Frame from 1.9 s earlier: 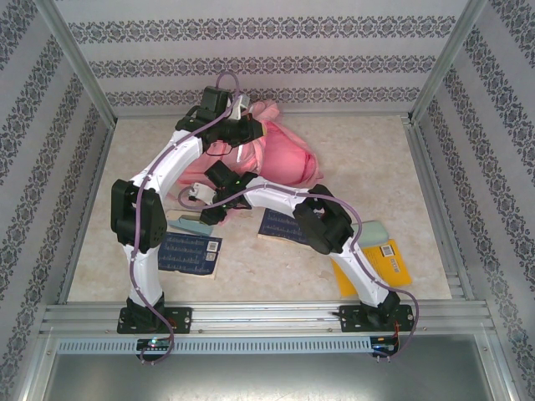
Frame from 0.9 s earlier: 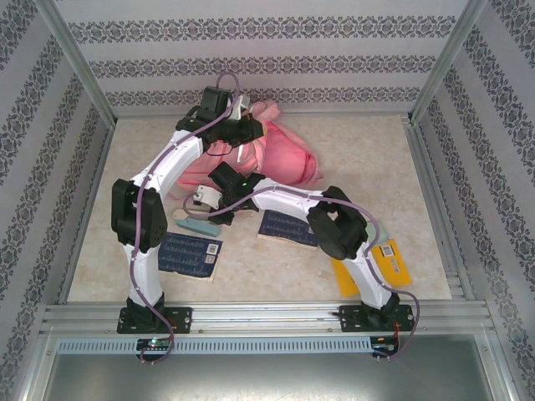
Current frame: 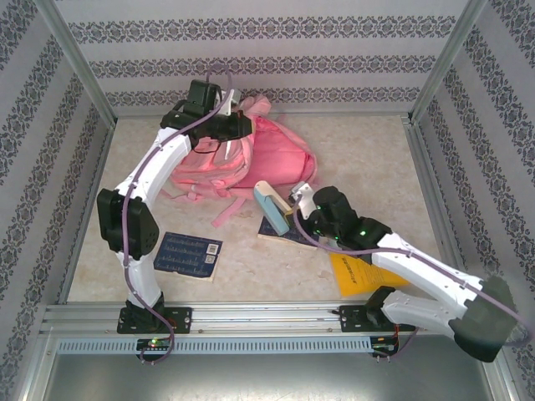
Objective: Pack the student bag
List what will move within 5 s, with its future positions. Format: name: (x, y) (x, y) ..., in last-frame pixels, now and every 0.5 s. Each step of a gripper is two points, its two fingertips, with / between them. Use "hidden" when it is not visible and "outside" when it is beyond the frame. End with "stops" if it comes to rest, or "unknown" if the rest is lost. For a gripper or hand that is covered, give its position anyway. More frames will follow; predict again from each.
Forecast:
pink backpack: (244, 156) (247, 164) (249, 169) stops
light blue stapler: (273, 207) (265, 176) (258, 154) (255, 150) hidden hidden hidden hidden hidden hidden hidden
pale green pencil case: (358, 236) (358, 236) (358, 236) (358, 236) (358, 236) (358, 236) (357, 235) (355, 231) (356, 221) (336, 200) (298, 174)
robot's left gripper: (251, 129)/(251, 129) (247, 134)/(247, 134) (247, 135)/(247, 135) (248, 135)/(249, 135) (254, 135)/(255, 135) (263, 145)/(264, 145) (260, 150)/(261, 150) stops
robot's right gripper: (288, 214)/(290, 212) (289, 191)/(292, 190) (268, 167)/(271, 167) (251, 157)/(265, 161) (275, 165)/(291, 167) (359, 220)/(371, 233) (356, 228)/(367, 253) (355, 224)/(361, 241) (357, 222)/(362, 237) (353, 186)/(362, 195) (296, 173)/(304, 178)

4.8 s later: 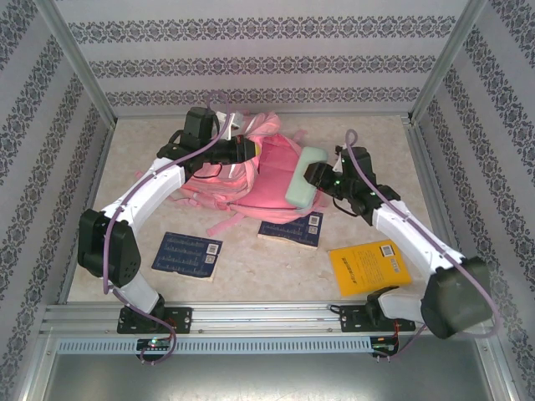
pink backpack: (247, 172) (247, 171) (249, 168) (245, 165) (240, 163) (239, 164) stops
pale green pencil case: (306, 177) (285, 170) (260, 163) hidden hidden hidden hidden hidden hidden hidden hidden
navy blue book: (187, 255) (187, 255) (187, 255) (187, 255) (187, 255) (187, 255) (187, 255) (187, 255) (203, 251) (210, 254) (216, 258)
robot's left gripper: (257, 150)/(258, 150) (254, 146)/(255, 145) (251, 136)/(251, 136) (250, 135)/(251, 135) (244, 132)/(245, 132) (246, 136)/(254, 132) (232, 171)/(245, 168) (183, 239)/(201, 230) (192, 260)/(210, 251) (204, 261)/(222, 254) (194, 278)/(208, 267)
robot's right gripper: (308, 172)/(317, 177) (287, 165)/(294, 171) (259, 155)/(267, 162) (230, 154)/(239, 163) (222, 152)/(240, 166) (266, 157)/(288, 168) (305, 188)/(329, 191) (271, 227)/(285, 222) (273, 235)/(287, 230) (263, 240)/(275, 235) (233, 236)/(241, 233)

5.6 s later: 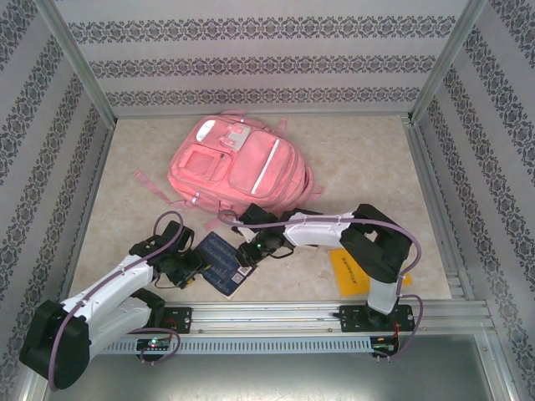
navy blue book: (222, 264) (229, 260) (236, 256) (239, 254) (238, 254) (242, 252) (242, 250) (251, 240) (262, 226) stops
robot's left gripper: (195, 278)/(208, 267) (207, 266)/(218, 258) (214, 245)/(226, 238) (209, 250)/(222, 244) (214, 256)/(222, 252) (219, 254)/(223, 252) (223, 252)/(226, 251) (220, 252)/(233, 245) (230, 235)/(242, 231) (248, 226)/(252, 223) (252, 221)/(252, 220)
robot's right gripper: (242, 260)/(248, 256) (245, 256)/(253, 252) (245, 256)/(256, 252) (251, 248)/(263, 247) (253, 248)/(261, 247) (248, 248)/(259, 248) (241, 245)/(249, 246) (252, 243)/(254, 243) (267, 224)/(268, 224) (268, 222)/(269, 222) (271, 221)/(272, 222)

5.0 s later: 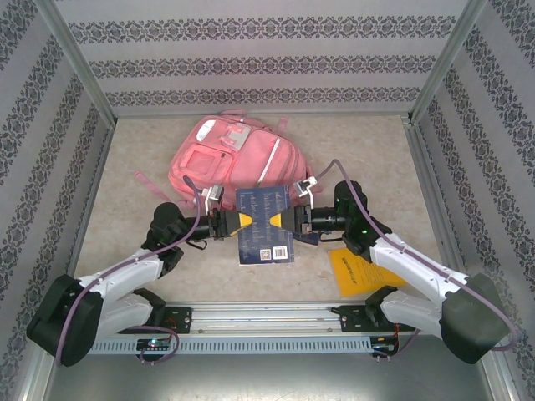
navy blue book: (265, 226) (259, 213) (253, 201) (248, 192) (249, 192) (251, 194) (279, 194) (328, 199) (343, 209) (341, 205) (335, 192)
robot's left gripper: (252, 221)/(252, 220) (253, 221)/(253, 221) (245, 206)/(245, 205) (235, 192)/(235, 192) (236, 195)/(236, 195) (240, 198)/(240, 197) (241, 204)/(241, 202) (260, 198)/(273, 200) (257, 164)/(271, 166) (273, 170)/(277, 170) (265, 159)/(266, 159)
robot's right gripper: (271, 222)/(272, 222) (271, 223)/(272, 223) (275, 214)/(278, 216) (283, 208)/(289, 212) (273, 203)/(280, 208) (264, 198)/(268, 202) (275, 202)/(276, 203) (341, 204)/(343, 206) (342, 214)/(344, 215) (347, 216)/(349, 217) (341, 202)/(343, 204)

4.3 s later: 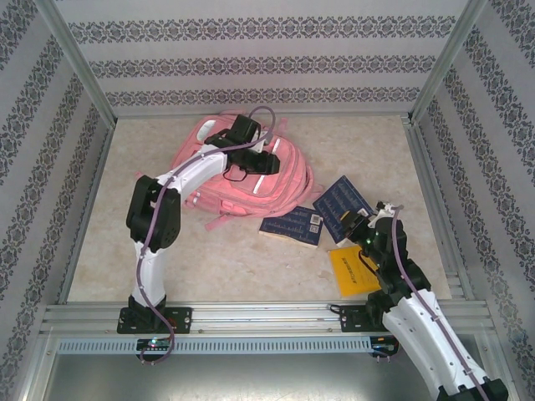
pink backpack: (240, 167) (241, 170) (241, 173) (242, 180) (242, 180) (242, 180) (242, 180) (240, 182) (235, 185) stops
navy blue book: (344, 210) (337, 197) (331, 184) (313, 171) (303, 168) (299, 170) (298, 172) (291, 181) (285, 195) (264, 186) (245, 175)
navy blue book: (291, 226) (291, 228) (292, 231) (288, 241) stops
robot's left gripper: (267, 169)/(277, 169) (271, 168)/(271, 168) (256, 148)/(256, 148) (257, 170)/(258, 170) (256, 169)/(276, 176) (264, 173)/(285, 183) (276, 170)/(290, 176) (267, 162)/(267, 162) (244, 151)/(244, 151) stops
robot's right gripper: (345, 214)/(347, 215) (344, 215)/(346, 216) (337, 188)/(339, 190) (319, 171)/(319, 173) (307, 170)/(307, 172) (303, 171)/(303, 174) (302, 173)/(302, 176) (300, 179)/(300, 181) (297, 202)/(298, 204) (270, 178)/(271, 180) (251, 176)/(252, 178)

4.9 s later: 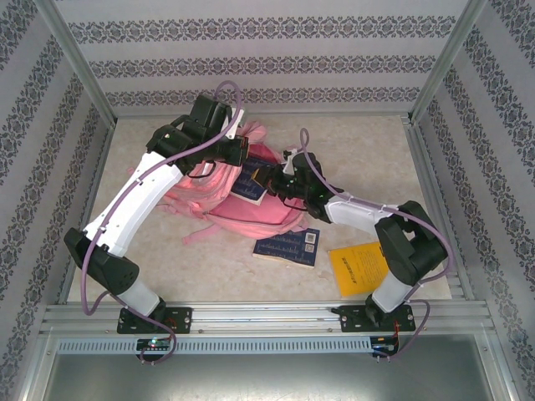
pink backpack: (233, 185) (232, 183) (229, 182) (220, 180) (220, 181) (224, 178) (224, 177) (213, 188) (201, 187) (196, 185) (196, 185)
navy blue book: (247, 175) (236, 173) (228, 168) (231, 156) (224, 167) (214, 168) hidden hidden hidden hidden hidden
robot's left gripper: (244, 150)/(244, 150) (247, 150)/(248, 150) (245, 144)/(245, 144) (225, 136)/(225, 136) (228, 137)/(228, 137) (234, 140)/(234, 140) (234, 143)/(234, 143) (252, 173)/(253, 173) (246, 177)/(259, 179) (258, 219)/(267, 222) (258, 263)/(258, 263)
robot's right gripper: (253, 177)/(254, 178) (233, 171)/(234, 173) (220, 168)/(221, 170) (240, 156)/(240, 159) (233, 170)/(234, 172) (198, 158)/(208, 170) (221, 173)/(237, 183) (299, 193)/(316, 199) (301, 220)/(319, 224) (296, 219)/(314, 224) (294, 219)/(309, 223)

